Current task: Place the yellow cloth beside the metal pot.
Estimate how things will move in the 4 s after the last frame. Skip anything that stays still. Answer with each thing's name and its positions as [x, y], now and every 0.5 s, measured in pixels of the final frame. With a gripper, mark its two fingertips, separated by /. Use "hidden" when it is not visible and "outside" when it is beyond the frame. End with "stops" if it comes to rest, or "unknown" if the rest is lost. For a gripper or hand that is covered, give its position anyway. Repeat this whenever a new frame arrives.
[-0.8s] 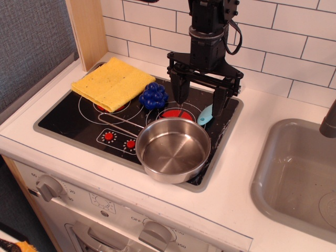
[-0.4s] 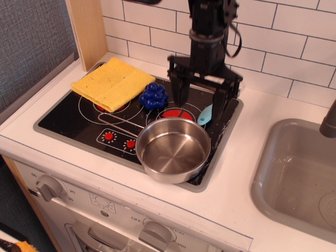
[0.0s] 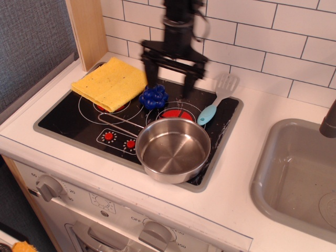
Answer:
yellow cloth: [113, 84] [113, 84] [113, 84] [114, 84] [113, 92] [108, 115] [99, 131] stops
blue toy grapes: [153, 96] [153, 96] [153, 96] [153, 96] [157, 99] [167, 109] [169, 112] stops
black robot gripper: [151, 88]/[185, 98] [129, 84]/[158, 92] [106, 80]/[131, 87] [107, 80]/[130, 88] [106, 86]/[131, 96] [101, 107]/[127, 117] [91, 125]/[119, 136] [97, 108]/[128, 120] [101, 98]/[133, 110]

